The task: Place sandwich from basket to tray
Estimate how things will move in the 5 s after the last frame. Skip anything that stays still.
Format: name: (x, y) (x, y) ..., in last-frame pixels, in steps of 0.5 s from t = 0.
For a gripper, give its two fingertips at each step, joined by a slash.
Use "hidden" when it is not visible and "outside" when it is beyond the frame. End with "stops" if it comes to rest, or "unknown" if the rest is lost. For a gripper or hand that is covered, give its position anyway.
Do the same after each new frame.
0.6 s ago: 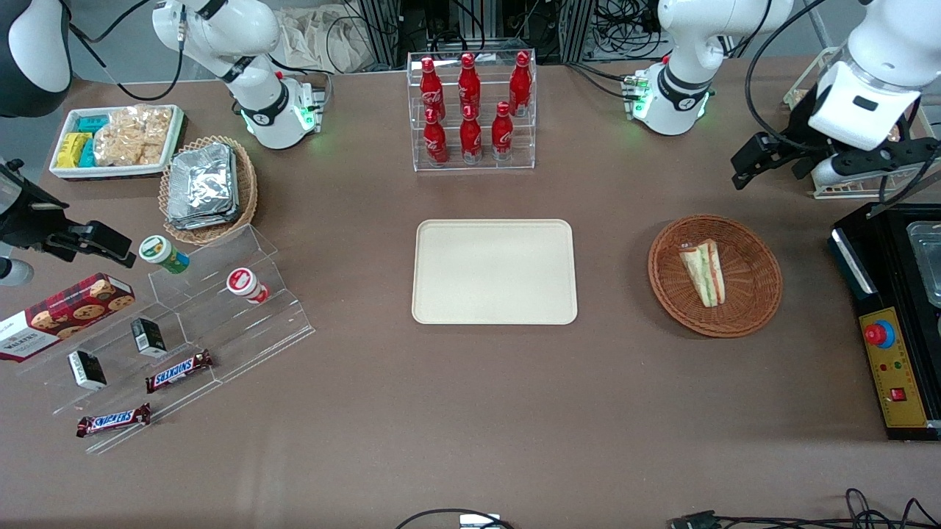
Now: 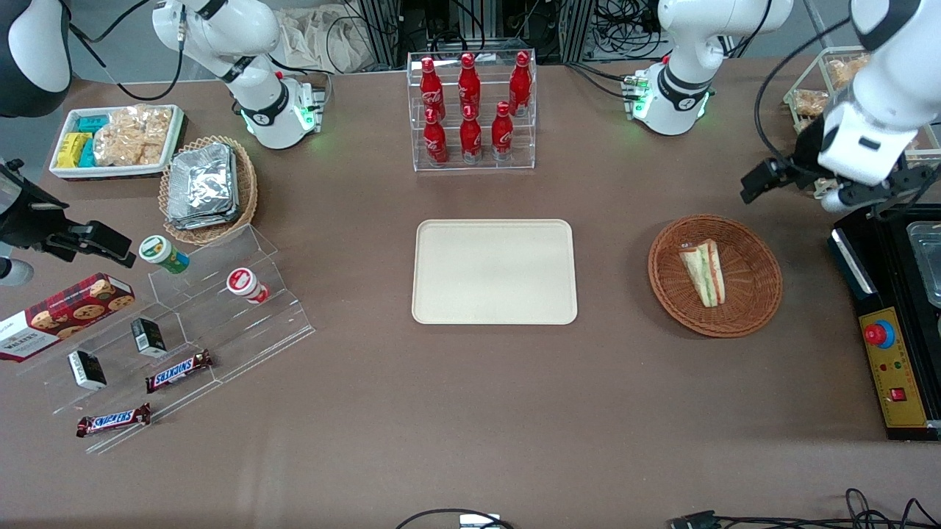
wrapped triangular sandwich: (704, 272) (704, 272) (704, 272) (706, 270) (721, 255) (750, 215) (675, 203) (562, 204) (553, 260) (548, 273) (548, 273)
gripper: (745, 199)/(794, 185) (714, 247)/(751, 233) (688, 272)/(721, 259) (691, 271)/(710, 264) (710, 251)/(720, 248) (769, 195)/(778, 193) (691, 185)/(701, 184) (555, 178)/(565, 178) (545, 246)/(553, 245) (543, 265)/(549, 265) (540, 267)/(556, 266)

